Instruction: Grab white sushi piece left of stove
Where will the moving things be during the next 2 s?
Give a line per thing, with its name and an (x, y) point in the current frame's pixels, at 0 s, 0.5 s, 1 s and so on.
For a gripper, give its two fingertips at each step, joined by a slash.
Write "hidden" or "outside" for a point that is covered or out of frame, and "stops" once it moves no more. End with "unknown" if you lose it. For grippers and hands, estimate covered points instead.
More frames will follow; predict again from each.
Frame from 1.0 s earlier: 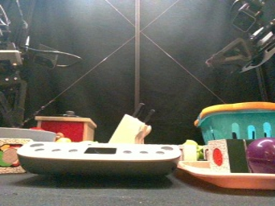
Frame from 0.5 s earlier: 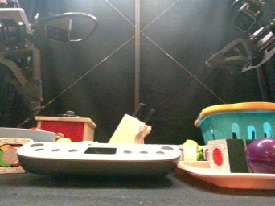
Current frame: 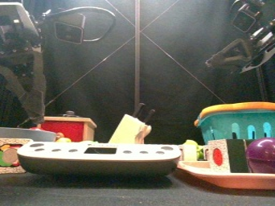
white sushi piece: (12, 156) (11, 157) (7, 160) stops
left gripper: (37, 125)/(42, 123) (19, 146)/(25, 145) (11, 150)/(20, 149) (2, 153)/(15, 152) (0, 166)/(11, 159)
right gripper: (205, 63)/(208, 66) (205, 65)/(208, 68) (205, 66)/(208, 69) (205, 67)/(208, 70) (205, 70)/(208, 74)

